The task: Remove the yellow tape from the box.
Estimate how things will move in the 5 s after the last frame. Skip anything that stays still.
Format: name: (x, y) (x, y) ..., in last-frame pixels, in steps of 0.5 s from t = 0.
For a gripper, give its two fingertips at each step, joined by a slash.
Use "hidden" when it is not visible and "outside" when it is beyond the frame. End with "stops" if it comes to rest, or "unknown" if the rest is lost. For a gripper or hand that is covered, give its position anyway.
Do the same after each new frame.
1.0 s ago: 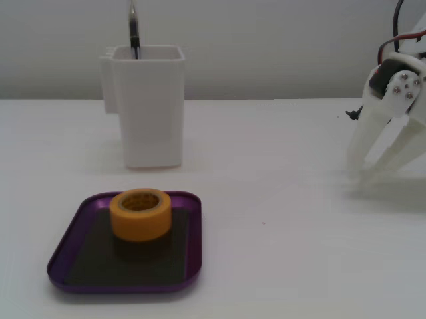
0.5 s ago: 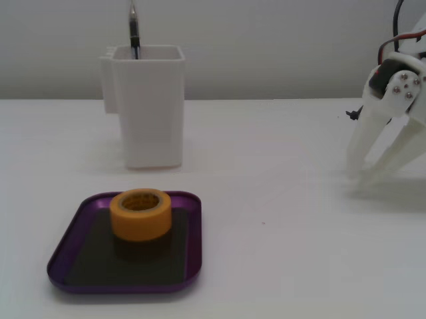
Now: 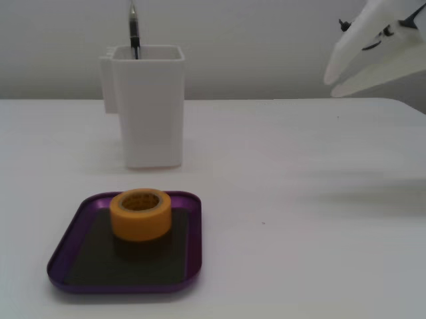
yellow tape roll: (140, 215) (140, 215) (140, 215) (140, 215) (134, 216) (129, 214) (126, 208) (127, 208) (131, 209) (140, 208) (148, 116)
purple square tray: (129, 242) (129, 242) (129, 242) (129, 242) (119, 244) (113, 241) (111, 234) (112, 234) (115, 233) (116, 235) (113, 238)
white robot gripper: (328, 83)/(333, 94) (251, 122)/(291, 130) (174, 185)/(217, 188) (149, 208)/(193, 210) (140, 212)/(184, 215) (134, 209)/(179, 212) (129, 201)/(176, 205) (115, 179)/(164, 186) (127, 205)/(174, 214) (148, 211)/(175, 218) (159, 121)/(180, 133)

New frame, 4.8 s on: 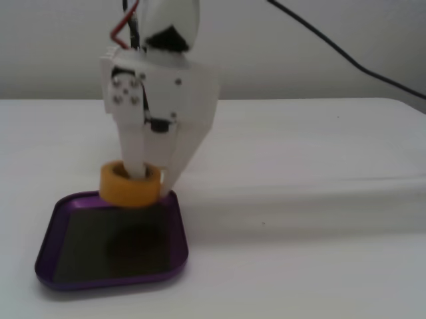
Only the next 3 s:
yellow tape roll: (130, 184) (174, 14) (206, 72) (238, 130) (270, 188) stops
white robot gripper: (139, 187)/(162, 196) (188, 21)/(206, 38) (210, 46)/(238, 63) (232, 70)/(270, 88) (254, 94)/(302, 113) (308, 100)/(343, 134) (333, 172)/(358, 187)

